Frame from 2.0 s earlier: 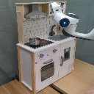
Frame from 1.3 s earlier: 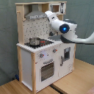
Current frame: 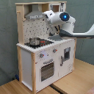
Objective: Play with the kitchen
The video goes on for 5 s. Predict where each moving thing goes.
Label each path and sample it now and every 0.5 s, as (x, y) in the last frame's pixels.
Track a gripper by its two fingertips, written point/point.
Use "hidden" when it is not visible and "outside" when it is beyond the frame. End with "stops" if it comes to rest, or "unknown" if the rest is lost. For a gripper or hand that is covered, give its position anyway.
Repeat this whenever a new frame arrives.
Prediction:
gripper: (44, 20)/(48, 28) (42, 22)/(47, 30) (42, 25)/(47, 33) (42, 28)/(48, 35) (41, 32)/(47, 37) (41, 34)/(47, 39) (41, 35)/(47, 39) (40, 37)/(47, 41) (39, 38)/(46, 41) (38, 38)/(46, 41) (37, 38)/(45, 41)

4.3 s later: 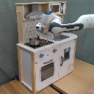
small steel pot: (35, 41) (35, 41) (35, 41) (35, 41) (35, 41) (35, 41) (38, 40) (42, 39) (46, 38) (49, 37) (52, 37)
gripper: (39, 38)/(46, 41) (38, 38)/(45, 41) (37, 39)/(44, 42) (36, 40)/(44, 42) (38, 42)/(45, 44) (42, 43)/(42, 43) (43, 42)/(43, 42) (48, 39)/(48, 39) (51, 38)/(51, 38) (54, 37)/(54, 37) (57, 37)/(57, 37)

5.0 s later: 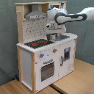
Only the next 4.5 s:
small steel pot: (52, 37) (54, 37) (56, 37) (58, 37) (58, 36) (58, 36) (57, 37) (57, 38) (56, 38) (57, 39)
gripper: (57, 37)/(57, 37) (59, 37)/(59, 37) (61, 37)/(61, 37) (62, 37)/(62, 37) (64, 37)/(64, 37) (63, 36)/(63, 36) (63, 38)/(63, 38) (61, 40)/(61, 40) (57, 38)/(63, 40) (56, 35)/(61, 37)

